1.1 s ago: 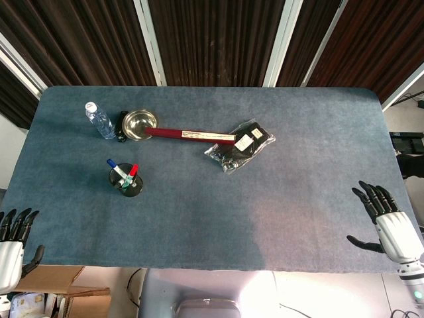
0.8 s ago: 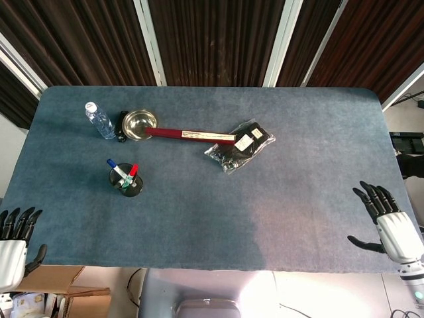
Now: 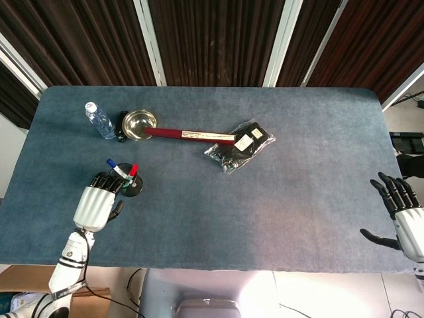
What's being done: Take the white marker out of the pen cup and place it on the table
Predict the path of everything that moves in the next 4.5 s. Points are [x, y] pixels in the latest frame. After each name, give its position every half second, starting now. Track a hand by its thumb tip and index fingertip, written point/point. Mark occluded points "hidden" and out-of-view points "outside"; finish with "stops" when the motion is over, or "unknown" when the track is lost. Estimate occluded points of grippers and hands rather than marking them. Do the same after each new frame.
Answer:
white marker with black cap: [125, 182] [125, 182] [124, 182] [121, 183] [119, 182] [153, 174] [178, 168] [196, 167] [214, 174] [214, 174]
left robot hand: [122, 201]/[125, 180] [119, 191]/[123, 176] [121, 187]/[122, 177] [120, 186]/[121, 177] [117, 185]/[119, 176] [156, 179]/[159, 168] [181, 177]/[186, 155] [164, 181]/[168, 146] [99, 204]/[98, 167] [50, 231]/[46, 195]
right robot hand: [360, 230]/[370, 180] [358, 231]/[368, 182] [358, 231]/[367, 182] [357, 232]/[367, 182] [356, 231]/[364, 182] [355, 231]/[363, 182] [356, 232]/[365, 183] [356, 233]/[365, 183] [355, 233]/[362, 184] [352, 234]/[358, 184]

